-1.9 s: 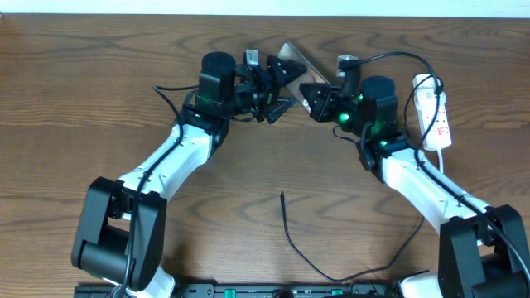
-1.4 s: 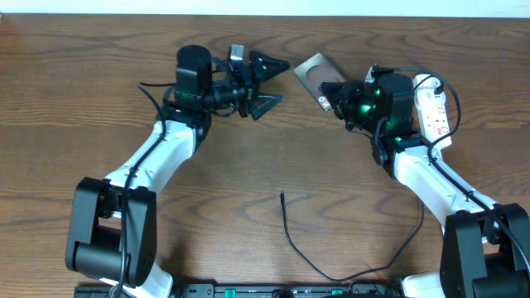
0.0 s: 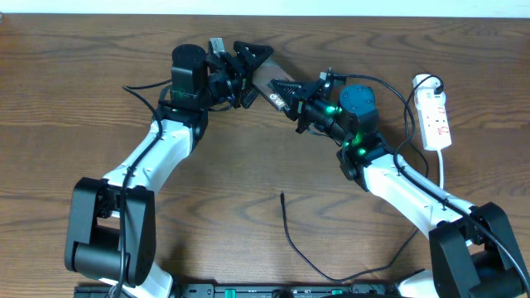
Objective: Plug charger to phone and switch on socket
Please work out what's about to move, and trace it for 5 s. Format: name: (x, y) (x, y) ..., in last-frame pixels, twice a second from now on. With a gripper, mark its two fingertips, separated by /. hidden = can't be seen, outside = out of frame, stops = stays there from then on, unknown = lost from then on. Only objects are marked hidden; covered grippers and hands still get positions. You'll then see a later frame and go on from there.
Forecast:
Galaxy smartphone: (272, 83) (271, 82) (269, 82) (267, 82) (267, 82) (247, 76) (200, 81) (175, 90) (171, 95) stops
robot's left gripper: (265, 79)/(272, 50) (266, 73)/(270, 56) (267, 70)/(269, 59) (266, 66)/(267, 62) (266, 65)/(266, 63) (252, 60)/(252, 58) (187, 57)/(187, 56) (181, 71)/(181, 71) stops
robot's right gripper: (271, 85)/(271, 85) (272, 84)/(272, 85) (267, 87)/(267, 87) (266, 86)/(266, 87) (266, 83)/(264, 92) (264, 72)/(259, 108) (265, 75)/(269, 101) (250, 109)/(277, 128) (251, 174)/(284, 175) (267, 189)/(302, 192) (269, 200)/(299, 203)

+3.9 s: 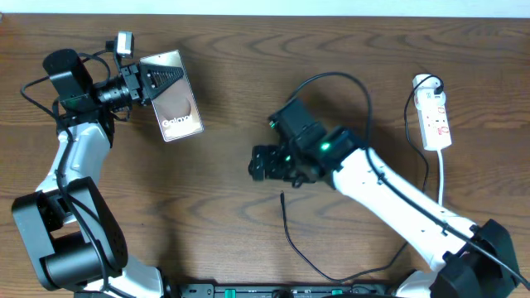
black charger cable: (408, 241) (408, 241) (408, 241) (408, 241) (408, 241) (408, 241) (408, 241) (402, 240) (374, 234) (361, 226) (357, 222)
robot's right gripper: (251, 169)/(286, 172) (264, 185)/(299, 188) (270, 197)/(301, 201) (271, 205)/(296, 207) (273, 206)/(294, 208) (275, 207)/(293, 208) (277, 206)/(286, 207) (282, 207)/(282, 207) (232, 186)/(232, 186) (213, 175)/(213, 175) (224, 153)/(224, 153)

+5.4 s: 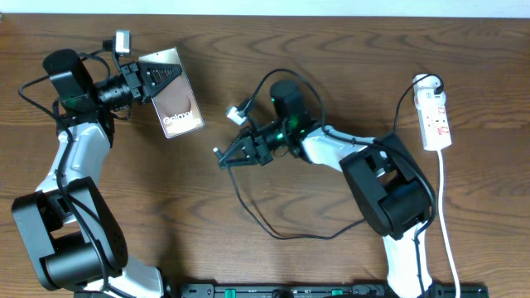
Galaxy smartphone: (171, 93) (171, 89) (166, 79) (168, 77) (177, 77) (182, 78) stops
black charger cable: (357, 223) (351, 220) (344, 209) stops
robot's left gripper: (180, 69)/(180, 69) (177, 65)/(177, 64) (170, 55)/(170, 54) (174, 52)/(174, 52) (189, 54)/(189, 53) (189, 55)/(189, 54) stops
robot's right gripper: (219, 165)/(219, 165) (210, 162)/(210, 162) (203, 147)/(203, 147) (203, 145)/(203, 145) (203, 144)/(203, 144) (205, 139)/(205, 139) (205, 139)/(205, 139) (205, 140)/(205, 140) (205, 139)/(205, 139) (208, 136)/(208, 136) (208, 135)/(208, 135)

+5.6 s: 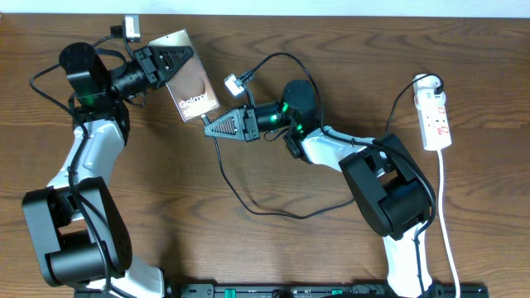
Galaxy smartphone: (185, 75) (187, 74) (187, 74) (181, 75) (162, 79) (167, 93) (184, 136) (194, 152) (196, 153) stops
black charger cable: (344, 204) (343, 203) (343, 203) (340, 202) (328, 198) (326, 203) (325, 226) (330, 234) (331, 236) stops
robot's left gripper: (192, 51)/(192, 51) (195, 51)/(196, 50) (196, 51)/(196, 50) (181, 49)/(182, 48) (168, 56)/(168, 55) (174, 67)/(174, 66) (186, 116)/(187, 115) (198, 138)/(198, 137) (198, 138)/(199, 137) (197, 139)/(200, 134) (197, 139)/(201, 133)
robot's right gripper: (207, 131)/(207, 131) (207, 130)/(207, 130) (207, 130)/(207, 130) (206, 126)/(207, 122) (214, 125)/(224, 129) (264, 110)/(291, 115) (296, 99)/(334, 100) (299, 99)/(338, 101) stops

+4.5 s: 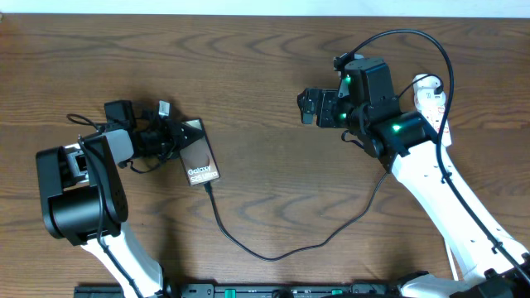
Galaxy smartphone: (197, 151) (198, 153) (196, 156) (195, 157) (193, 158) stops
robot's left gripper: (197, 139)/(200, 134) (197, 139)/(201, 133) (192, 142)/(201, 131) (187, 146)/(200, 131) (182, 150)/(197, 133) (179, 153)/(195, 135) (175, 158)/(193, 138) (174, 161)/(193, 139) (172, 163)/(193, 140) (171, 165)/(192, 142) (169, 168)/(190, 145)

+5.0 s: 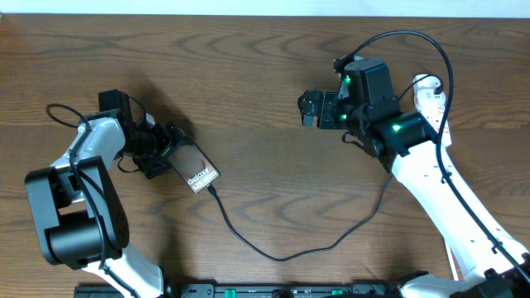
robot's left gripper: (169, 168)/(190, 145) (168, 168)/(190, 145) (150, 183)/(176, 161) (143, 175)/(170, 152) (145, 142)/(175, 127) (174, 123)/(208, 122) (183, 110)/(220, 112) (181, 109)/(219, 111) (181, 111)/(219, 113) stops
robot's right gripper: (300, 102)/(339, 104) (300, 102)/(339, 104) (300, 102)/(339, 104) (300, 102)/(339, 104) (300, 102)/(338, 104) (418, 70)/(456, 88) (464, 96)/(495, 113) (446, 100)/(472, 112) (430, 93)/(458, 101) (428, 92)/(457, 99) (417, 98)/(445, 105)

